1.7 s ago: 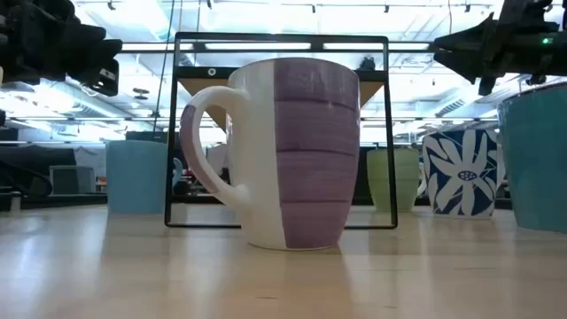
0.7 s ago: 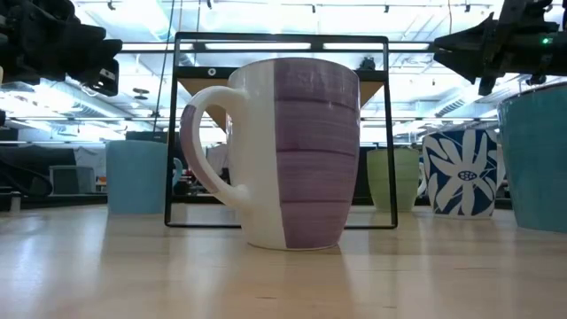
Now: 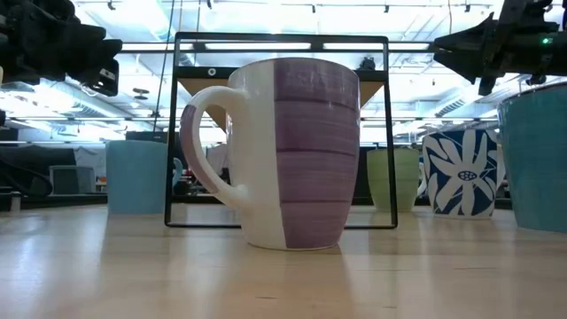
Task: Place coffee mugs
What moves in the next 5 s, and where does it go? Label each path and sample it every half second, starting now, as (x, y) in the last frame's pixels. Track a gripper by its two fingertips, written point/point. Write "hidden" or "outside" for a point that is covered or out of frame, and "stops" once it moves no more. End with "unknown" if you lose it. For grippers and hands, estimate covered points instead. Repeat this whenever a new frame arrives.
light green mug: (393, 180) (393, 180) (393, 180) (393, 180) (393, 180) (393, 180) (393, 180) (395, 177) (393, 157) (373, 102) hidden
robot's left gripper: (120, 44)/(104, 34) outside outside (133, 5)/outside (133, 4)/outside (133, 5)/outside (134, 7)/outside stops
robot's right gripper: (433, 43)/(433, 57) (448, 13)/(446, 30) outside/(451, 10) (415, 47)/(417, 60) (407, 108)/(408, 111) (394, 130)/(393, 129) (397, 156)/(392, 153) (403, 180)/(401, 179) (401, 164)/(400, 163) (362, 98)/(362, 98) (328, 76)/(328, 76)

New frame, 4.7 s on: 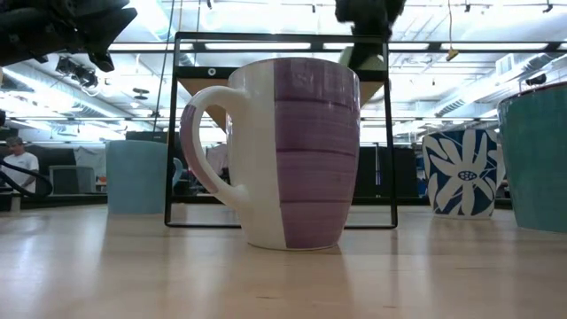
robot's right gripper: (345, 71)/(346, 72) (318, 87)/(318, 87) (315, 106)/(315, 106) (313, 105)/(312, 105) (309, 104)/(308, 104) (309, 105)/(308, 104) (305, 98)/(304, 95) (307, 94)/(306, 88) (307, 93)/(305, 85) (304, 82)/(302, 73) (332, 73)/(331, 66)

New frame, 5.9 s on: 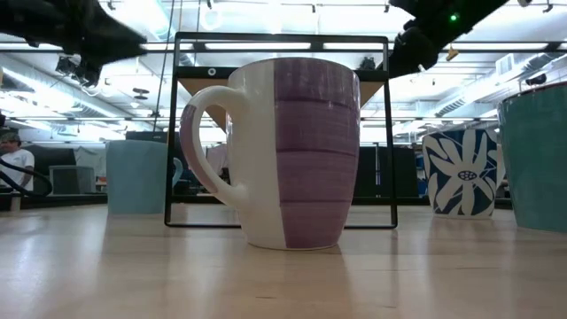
light blue mug: (140, 177) (140, 177) (140, 177) (140, 177) (133, 177) (125, 176) (114, 171) (103, 166) (102, 172) (104, 177) (104, 177)
robot's left gripper: (149, 55)/(148, 45) (132, 100)/(130, 96) (119, 132)/(112, 131) (122, 138)/(104, 140) (119, 155)/(87, 160) (114, 166)/(101, 168) (106, 154)/(102, 154) (114, 142)/(114, 142) (100, 162)/(101, 162) (114, 162)/(113, 162) (120, 150)/(113, 148)
robot's right gripper: (369, 80)/(373, 75) (365, 78)/(369, 73) (362, 74)/(364, 70) (362, 72)/(363, 70) (364, 79)/(365, 77) (364, 78)/(365, 76) (363, 76)/(364, 74) (361, 70)/(363, 70) (360, 61)/(362, 62) stops

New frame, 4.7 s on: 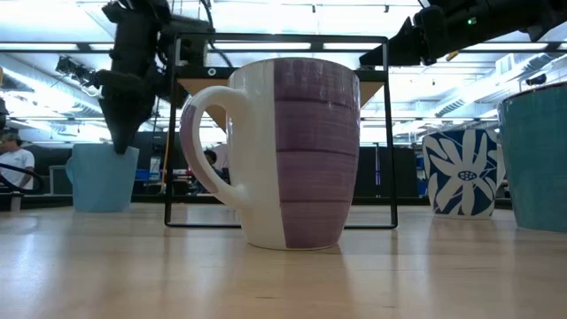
light blue mug: (104, 177) (104, 177) (104, 177) (108, 174) (112, 170) (152, 119) hidden hidden hidden hidden hidden
robot's left gripper: (127, 157)/(123, 156) (110, 147)/(97, 147) (107, 153)/(94, 154) (99, 168)/(87, 169) (97, 166)/(95, 166) (154, 108)/(153, 108) (219, 84)/(219, 84) (250, 93)/(251, 92) (253, 99)/(253, 99) (258, 98)/(258, 97) (263, 96)/(265, 95)

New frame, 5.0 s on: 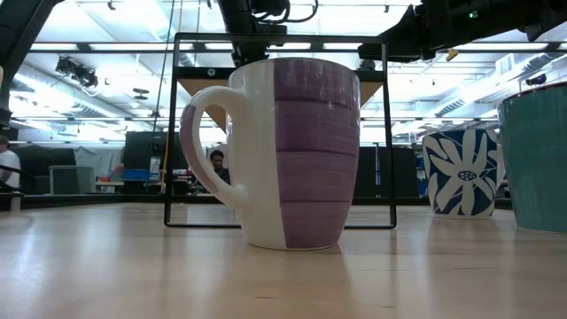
robot's left gripper: (263, 96)/(265, 95) (263, 95)/(265, 96) (263, 95)/(264, 96) (262, 76)/(262, 78) (239, 37)/(238, 28) (163, 29)/(160, 19) outside outside outside outside outside

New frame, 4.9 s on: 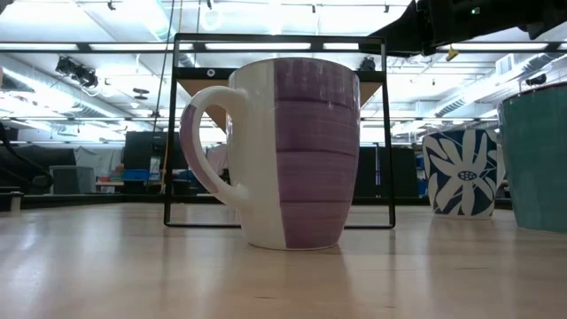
dark green mug with brown base: hidden hidden hidden (61, 119) (147, 97) (196, 73) (232, 80) (241, 87) hidden hidden hidden
robot's left gripper: outside outside outside (53, 107)/(49, 107) (157, 89)/(156, 88) (203, 61)/(203, 60) (238, 73)/(237, 72) (245, 84)/(244, 82) (251, 88)/(248, 85) (253, 87)/(251, 85) (249, 84)/(245, 82)

